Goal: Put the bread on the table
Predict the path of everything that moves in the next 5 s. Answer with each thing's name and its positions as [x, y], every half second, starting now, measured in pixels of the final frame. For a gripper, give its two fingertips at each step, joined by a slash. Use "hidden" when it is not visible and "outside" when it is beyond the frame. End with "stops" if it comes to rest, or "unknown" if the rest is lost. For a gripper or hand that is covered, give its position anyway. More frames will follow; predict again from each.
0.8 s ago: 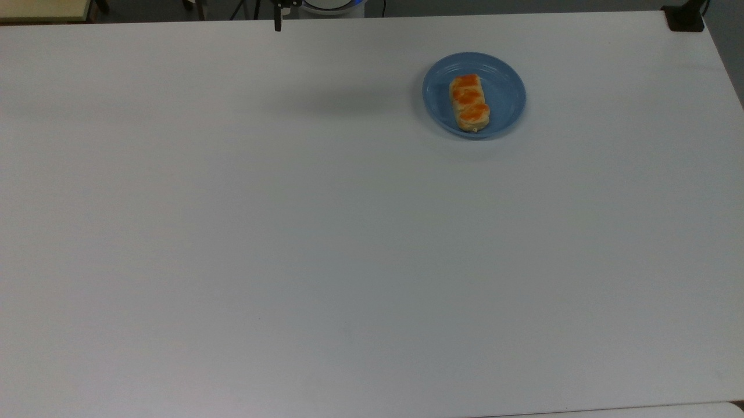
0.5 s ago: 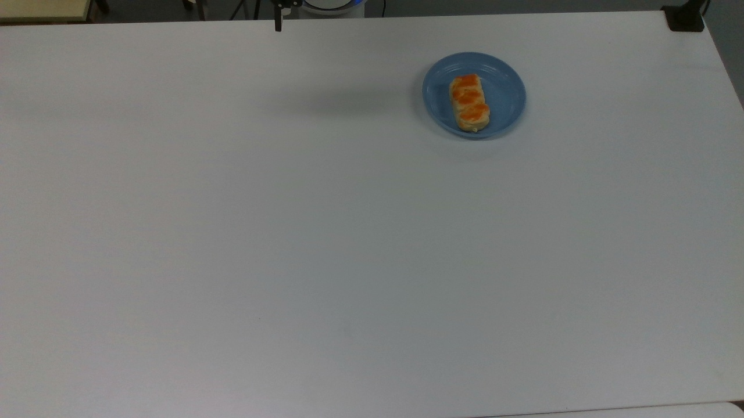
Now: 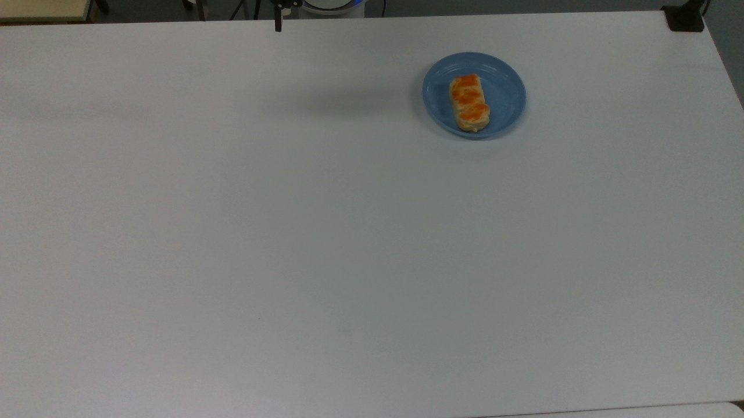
golden bread roll: [470, 103] [470, 103] [470, 103] [470, 103] [470, 103] [470, 103] [470, 103] [470, 103] [471, 104] [468, 99] [390, 125]
black two-finger gripper: [202, 20]/[278, 30] [204, 20]/[279, 30] [215, 16]/[290, 22] [252, 18]/[322, 13] [335, 32]/[397, 15] [423, 68]/[480, 57] [434, 89]/[487, 81] [439, 101]/[490, 96] [449, 109]/[488, 105] [450, 107]/[482, 103] [372, 130]/[404, 125]

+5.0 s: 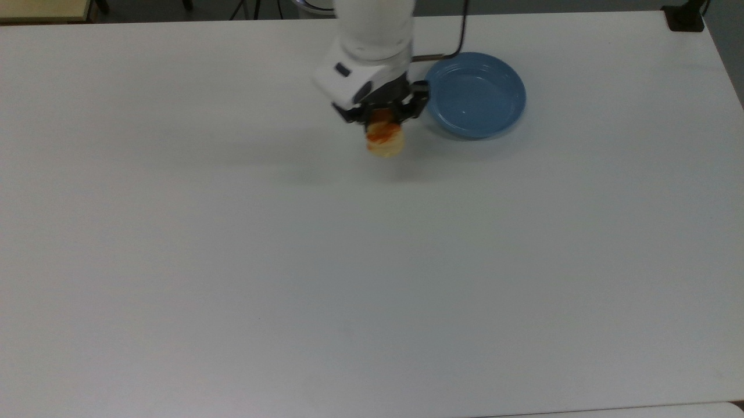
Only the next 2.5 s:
golden bread roll: [385, 127] [337, 170] [330, 186] [322, 188] stops
black two-finger gripper: [366, 131]/[399, 127] [318, 176]/[351, 173] [307, 190]/[345, 188] [287, 184]/[343, 186] [260, 89]/[327, 96] [266, 22]/[339, 26]

